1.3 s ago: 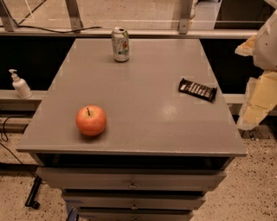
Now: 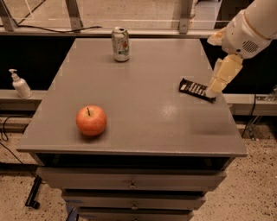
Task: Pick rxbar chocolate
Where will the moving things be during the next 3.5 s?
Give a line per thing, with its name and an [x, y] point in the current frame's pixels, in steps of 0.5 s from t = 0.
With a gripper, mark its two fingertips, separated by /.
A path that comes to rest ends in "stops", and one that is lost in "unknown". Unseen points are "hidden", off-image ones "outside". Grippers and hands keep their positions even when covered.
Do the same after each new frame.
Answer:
black chocolate rxbar: [198, 90] [198, 90] [198, 90] [198, 90] [198, 88] [198, 84] [196, 81] [193, 72]
robot gripper: [209, 95]/[209, 41] [204, 96]/[203, 50] [202, 101]/[202, 61] [199, 100]/[197, 73] [197, 95]/[196, 78] [196, 89]/[196, 77] [195, 85]/[193, 74] [193, 77]/[190, 65]

